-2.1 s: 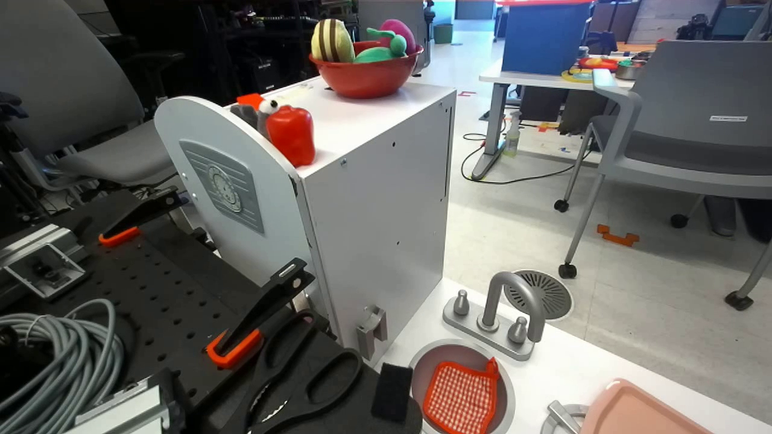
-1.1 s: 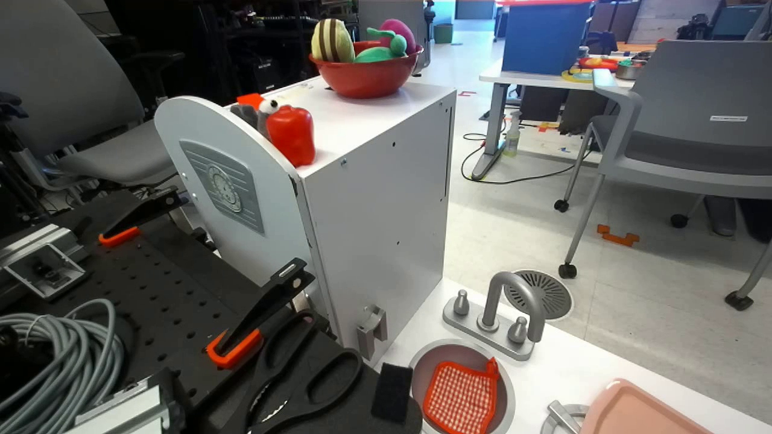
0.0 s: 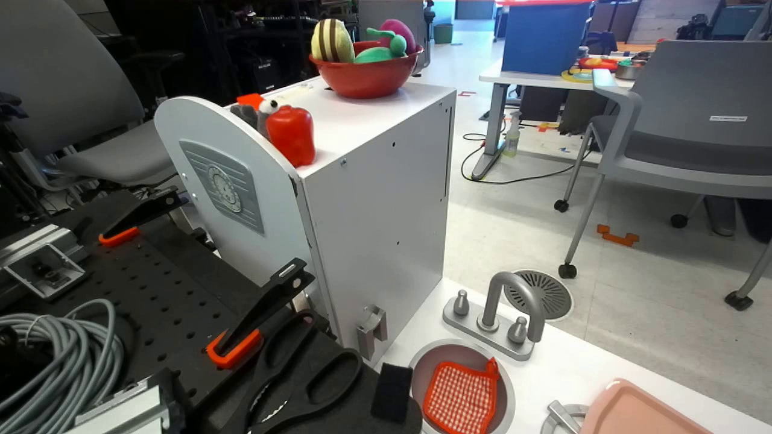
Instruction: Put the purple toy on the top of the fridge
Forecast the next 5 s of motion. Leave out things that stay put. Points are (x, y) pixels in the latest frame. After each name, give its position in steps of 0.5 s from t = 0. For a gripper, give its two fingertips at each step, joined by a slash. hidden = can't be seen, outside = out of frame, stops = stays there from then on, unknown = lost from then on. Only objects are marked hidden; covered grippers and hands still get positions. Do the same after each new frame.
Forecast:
robot gripper: outside outside outside (381, 17)/(432, 17) (386, 23)/(427, 24) (396, 30)/(416, 31) (401, 29)/(411, 30) (405, 13)/(415, 14) outside outside outside

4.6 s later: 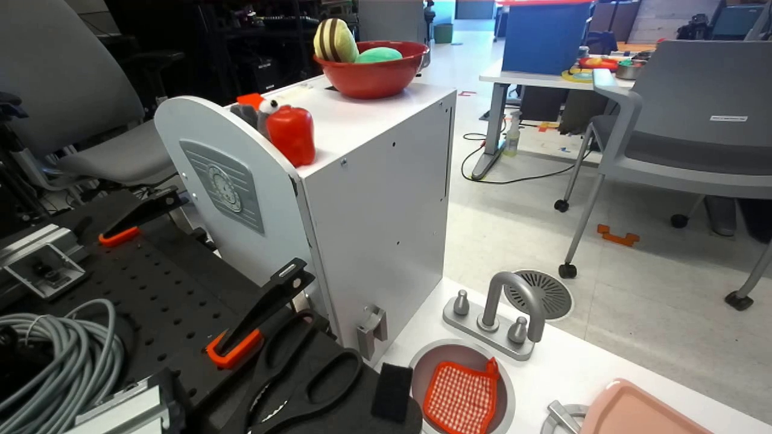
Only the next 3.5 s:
purple plush radish with green leaves: hidden hidden hidden hidden hidden (279, 2) (345, 38) (384, 149)

